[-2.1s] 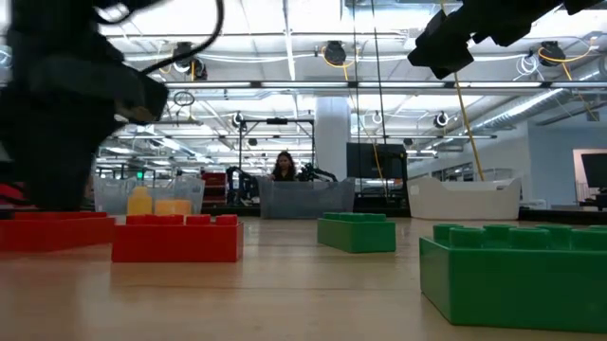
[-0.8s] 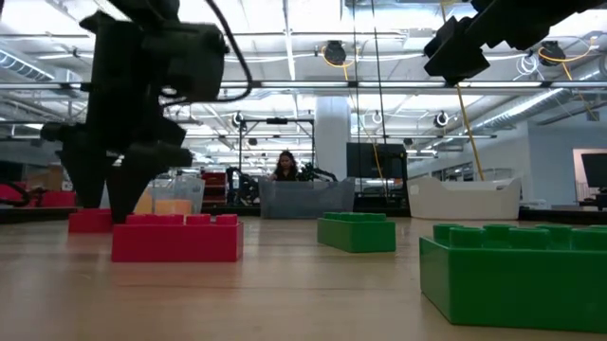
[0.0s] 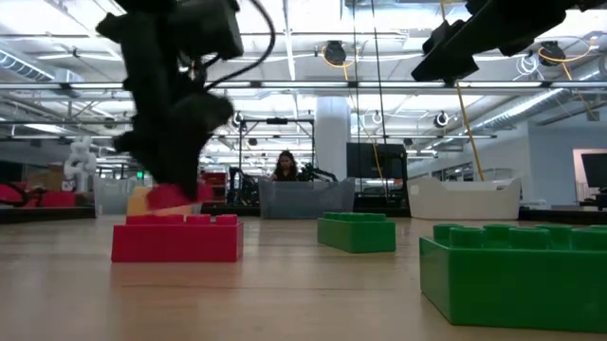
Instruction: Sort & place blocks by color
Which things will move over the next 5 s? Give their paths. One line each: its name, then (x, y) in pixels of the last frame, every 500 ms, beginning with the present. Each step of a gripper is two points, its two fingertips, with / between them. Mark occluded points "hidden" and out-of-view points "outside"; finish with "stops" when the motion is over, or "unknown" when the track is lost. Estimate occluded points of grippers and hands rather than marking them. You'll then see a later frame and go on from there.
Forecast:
red toy brick: (179, 195) (313, 56) (322, 41) (317, 60) (311, 78) (308, 96) (311, 99) (314, 103) (317, 106) (357, 119) (410, 143)
robot's left gripper: (180, 206)/(193, 203) (318, 65)/(325, 44) (329, 48)/(333, 32) (306, 85)/(299, 73) (300, 85)/(293, 72) (321, 106)/(314, 94) (324, 104)/(318, 92) (327, 103)/(320, 91) (330, 102)/(323, 90) (317, 104)/(321, 104) (315, 106)/(319, 106)
robot's right gripper: (445, 55)/(417, 77) (416, 64)/(396, 71) (369, 14)/(370, 12) (352, 71)/(344, 54) (326, 84)/(321, 58) (327, 87)/(320, 61) (324, 87)/(318, 71) (323, 83)/(320, 75) (330, 95)/(326, 87) (357, 121)/(356, 113) (405, 136)/(407, 132)

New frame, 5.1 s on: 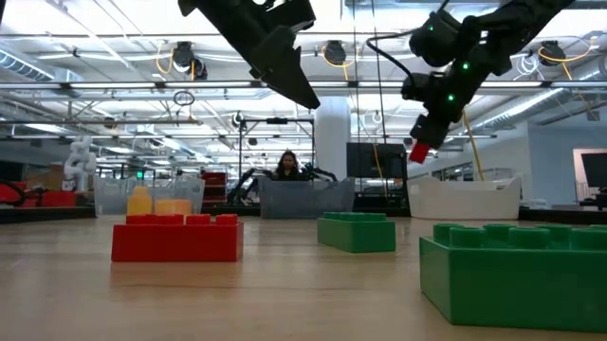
red toy brick: (421, 149) (448, 163) hidden hidden hidden hidden hidden hidden hidden hidden hidden
red toy brick: (177, 239) (177, 239) (177, 239) (177, 239) (177, 239) (177, 239) (177, 239) (177, 239) (177, 239) (214, 221) (306, 121)
robot's left gripper: (314, 107)/(319, 107) (315, 106)/(320, 106) (316, 106)/(321, 105) (319, 102)/(329, 97) (318, 103)/(329, 96) (288, 117)/(290, 110) (252, 115)/(239, 98) (180, 183)/(125, 157) (183, 250)/(138, 250) (215, 243)/(208, 247) (307, 140)/(308, 124)
robot's right gripper: (419, 140)/(421, 135) (444, 156)/(447, 153) (456, 167)/(463, 161) (445, 168)/(459, 159) (405, 138)/(414, 136) (398, 129)/(391, 130) (477, 133)/(442, 140) (491, 136)/(455, 140) (492, 141)/(457, 144) (483, 142)/(451, 141) (434, 65)/(397, 47)

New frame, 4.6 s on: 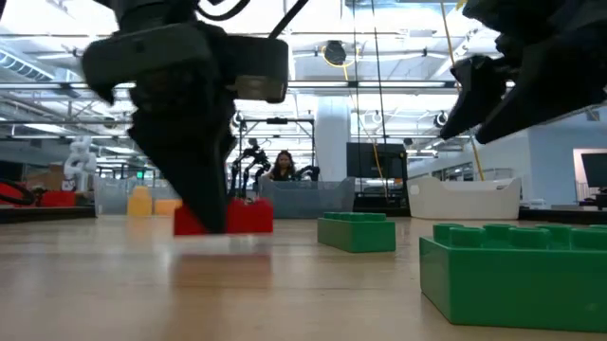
red toy brick: (223, 217) (326, 98) (340, 71) (335, 78) (331, 89) (375, 107) (429, 141) (462, 180) hidden hidden hidden
robot's left gripper: (226, 231)/(221, 233) (327, 117)/(328, 96) (342, 94)/(341, 67) (334, 100)/(334, 73) (311, 116)/(308, 87) (283, 91)/(289, 77) (295, 95)/(300, 81) (320, 154)/(323, 151) (333, 128)/(307, 126) (350, 175)/(321, 189) (375, 191)/(348, 204)
robot's right gripper: (476, 139)/(445, 137) (420, 49)/(387, 26) (368, 101)/(342, 65) (352, 88)/(345, 76) (350, 94)/(345, 83) (385, 106)/(384, 99) (435, 138)/(437, 134) (451, 151)/(455, 145) (432, 157)/(440, 151) (396, 130)/(400, 134) (385, 104)/(386, 113)

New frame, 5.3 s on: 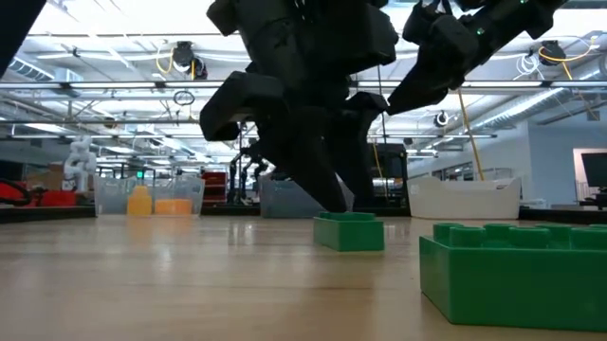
green toy brick: (349, 231) (331, 230) (337, 231) (312, 227) (295, 224) (290, 224) (291, 223) (299, 189) (313, 117) (327, 83) (340, 67)
robot's left gripper: (364, 208)/(335, 219) (330, 204)/(297, 210) (331, 250)/(295, 260) (271, 242)/(268, 243) (286, 191)/(278, 192) (299, 189)/(281, 192) (298, 231)/(277, 242) (273, 214)/(264, 217) (309, 112)/(310, 116) (339, 81)/(337, 64) (339, 83)/(337, 65)
robot's right gripper: (389, 102)/(388, 112) (395, 107)/(392, 116) (396, 109)/(394, 118) (398, 110)/(396, 119) (399, 108)/(396, 117) (399, 108)/(396, 117) (399, 108)/(396, 117) (400, 101)/(394, 110) (389, 78)/(385, 86) (376, 72)/(355, 45) (361, 67)/(348, 47)

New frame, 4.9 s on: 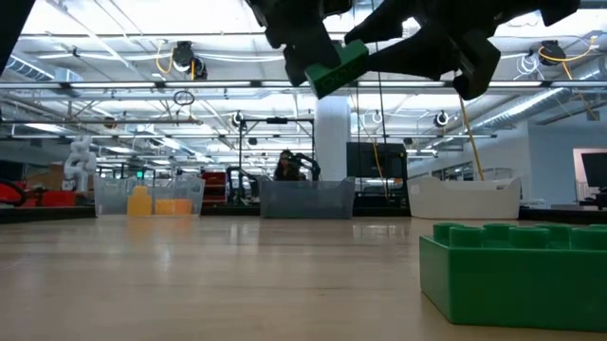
green toy brick: (338, 69) (347, 63) (348, 96) (343, 107) (326, 127) (321, 150) (321, 165) hidden hidden hidden hidden
robot's left gripper: (338, 85)/(336, 67) (348, 78)/(346, 59) (292, 105)/(292, 100) (305, 73)/(301, 61) (346, 121)/(341, 112) (364, 162)/(359, 155) (373, 156)/(369, 147) (371, 154)/(364, 137) (453, 49)/outside (558, 98)/outside (479, 220)/(525, 199)
robot's right gripper: (360, 66)/(347, 45) (359, 65)/(353, 56) (362, 89)/(357, 81) (343, 103)/(343, 99) (329, 126)/(329, 122) (321, 156)/(321, 153) (324, 160)/(326, 152) (329, 133)/(333, 123) (376, 62)/(378, 63) (401, 79)/(395, 82) (406, 66)/(400, 71)

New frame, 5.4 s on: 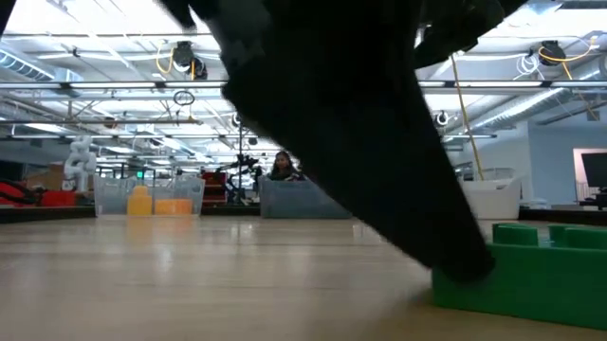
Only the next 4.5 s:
green toy brick: (531, 274) (543, 271) (527, 263) (452, 214) (360, 69) (370, 43) (377, 34) (374, 63) (352, 78) (331, 101)
robot's left gripper: (444, 259)/(476, 268) (469, 288)/(516, 319) (485, 281)/(516, 302) (391, 202)/(401, 209) (335, 73)/(341, 64) (358, 53)/(363, 35) (360, 50)/(365, 28) (282, 109)/(287, 107) (259, 108)/(264, 106) (285, 82)/(294, 78)
robot's right gripper: (406, 65)/(400, 70) (406, 65)/(400, 71) (408, 66)/(402, 72) (410, 69)/(403, 74) (424, 41)/(402, 42) (404, 49)/(382, 38) (378, 39)/(371, 33) (378, 66)/(373, 60) (354, 74)/(353, 70) (328, 97)/(329, 95)

